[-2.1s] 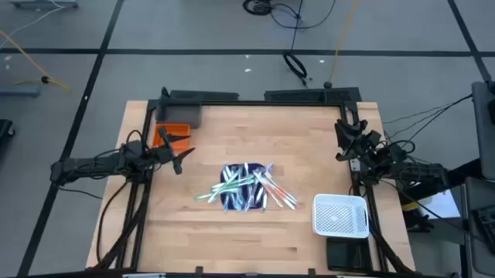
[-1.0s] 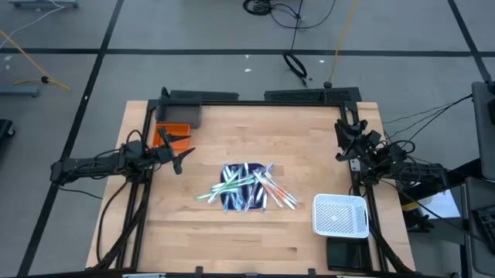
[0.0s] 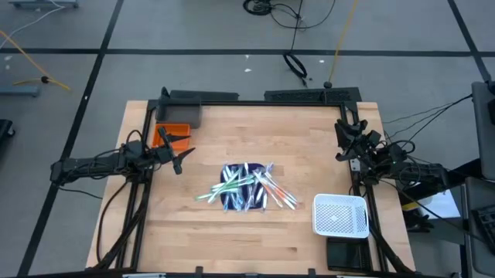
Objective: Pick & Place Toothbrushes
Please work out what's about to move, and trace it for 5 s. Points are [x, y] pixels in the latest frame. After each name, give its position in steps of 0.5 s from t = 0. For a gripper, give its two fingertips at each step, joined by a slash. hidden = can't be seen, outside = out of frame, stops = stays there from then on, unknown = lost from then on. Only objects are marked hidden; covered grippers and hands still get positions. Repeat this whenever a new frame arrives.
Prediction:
robot's right gripper: [329, 127]/[331, 124] [329, 127]/[331, 124] [329, 127]/[331, 124] [312, 143]/[313, 139] [286, 165]/[287, 161] [280, 178]/[280, 175] [281, 190]/[282, 184] [279, 195]/[279, 189] [279, 195]/[280, 189] [279, 195]/[280, 190] [276, 193]/[276, 192]

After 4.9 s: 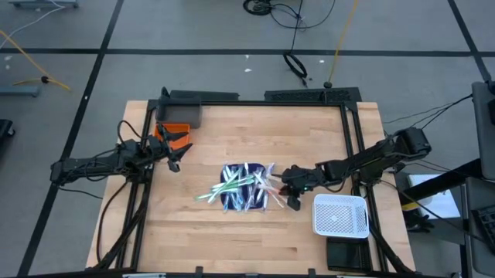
orange wrapped toothbrush: [280, 189] [270, 185] [256, 161] [254, 156] [254, 156] [254, 156] [254, 157] [225, 140] [186, 115] [181, 113] [182, 114]
orange wrapped toothbrush: [279, 191] [284, 183] stops
robot's left gripper: [189, 134]/[193, 144] [191, 136]/[194, 146] [200, 137]/[201, 147] [230, 137]/[231, 148] [248, 141]/[247, 153] [253, 148]/[252, 153] [251, 150]/[251, 150] [219, 122]/[219, 123] [183, 103]/[183, 103] [178, 101]/[178, 101] [177, 101]/[178, 102]
robot's right gripper: [278, 193]/[279, 192] [264, 183]/[264, 182] [251, 157]/[251, 157] [251, 153]/[251, 152] [251, 152]/[251, 152] [251, 152]/[251, 152] [251, 154]/[252, 148] stops

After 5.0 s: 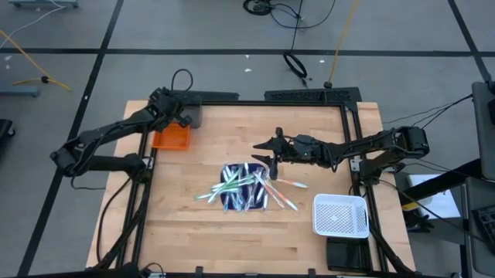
orange wrapped toothbrush: [286, 181] [286, 181] [286, 181] [286, 181] [286, 181] [286, 181] [286, 181] [283, 179] [278, 176] [258, 163] [251, 154]
robot's left gripper: [177, 101]/[178, 102] [174, 97]/[181, 103] [193, 105]/[198, 111] [208, 127]/[211, 134] [213, 142]/[215, 150] [214, 144]/[215, 153] [214, 144]/[216, 152] [215, 143]/[216, 152] [215, 143]/[217, 151] [220, 140]/[222, 149] [239, 143]/[240, 152]
robot's right gripper: [252, 154]/[253, 147] [252, 155]/[253, 147] [256, 161]/[258, 154] [267, 180]/[267, 172] [280, 182]/[281, 176] [282, 182]/[283, 177] [287, 183]/[288, 178] [289, 181]/[289, 180] [278, 177]/[278, 176] [257, 163]/[257, 162] [249, 152]/[250, 151]

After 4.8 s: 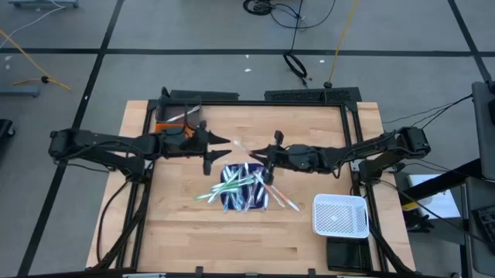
orange wrapped toothbrush: [251, 154] [252, 154] [252, 154] [245, 144] [214, 124] [190, 113] [183, 114] [179, 115] [179, 115] [179, 115] hidden
robot's left gripper: [231, 142]/[232, 151] [244, 143]/[245, 153] [245, 148]/[246, 148] [242, 141]/[242, 142] [204, 114]/[204, 114] [182, 104]/[182, 104] [175, 106]/[175, 106] [176, 109]/[176, 109] [173, 105]/[179, 110] [179, 101]/[186, 107] [203, 120]/[208, 127]
robot's right gripper: [250, 153]/[250, 152] [249, 152]/[250, 151] [249, 152]/[250, 150] [253, 150]/[256, 143] [254, 150]/[257, 143] [254, 150]/[257, 143] [254, 150]/[257, 143] [254, 150]/[257, 144] [254, 150]/[257, 144] [255, 152]/[258, 145] [269, 181]/[270, 174]

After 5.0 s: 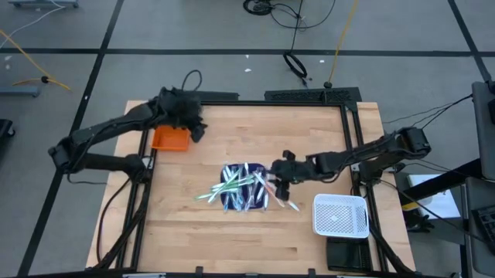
orange wrapped toothbrush: [282, 195] [281, 195] [280, 195] [279, 192] [272, 177] [266, 163] [265, 154] stops
robot's left gripper: [203, 120]/[208, 127] [219, 136]/[221, 144] [222, 144]/[224, 152] [222, 145]/[224, 153] [223, 144]/[225, 152] [232, 141]/[234, 150] [246, 142]/[247, 152] [254, 142]/[255, 151] [256, 141]/[257, 150] [257, 145]/[257, 147] [257, 146]/[257, 146]
robot's right gripper: [269, 181]/[270, 174] [281, 193]/[283, 187] [278, 196]/[280, 190] [279, 194]/[279, 192] [277, 187]/[277, 187] [264, 162]/[264, 162] [262, 151]/[262, 151] [262, 150]/[262, 150] stops

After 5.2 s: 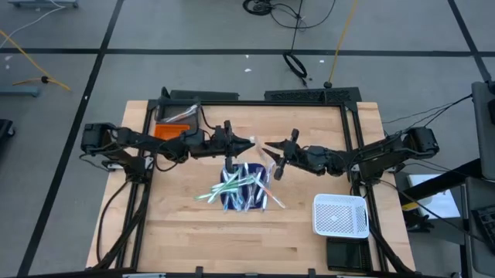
orange wrapped toothbrush: [261, 152] [220, 127] [189, 107] [182, 112] stops
robot's left gripper: [255, 143]/[255, 143] [219, 116]/[219, 116] [189, 99]/[189, 99] [176, 95]/[176, 95] [178, 100]/[178, 100] [177, 99]/[180, 103] [177, 96]/[184, 102] [195, 104]/[201, 112] [212, 131]/[216, 139] [218, 139]/[221, 147] [218, 138]/[222, 147]
robot's right gripper: [263, 148]/[265, 144] [262, 151]/[265, 144] [262, 151]/[265, 144] [262, 151]/[265, 144] [262, 152]/[265, 145] [262, 151]/[265, 145] [262, 151]/[265, 145] [263, 161]/[265, 155] [272, 191]/[273, 185] [272, 203]/[274, 197] [272, 202]/[273, 198]

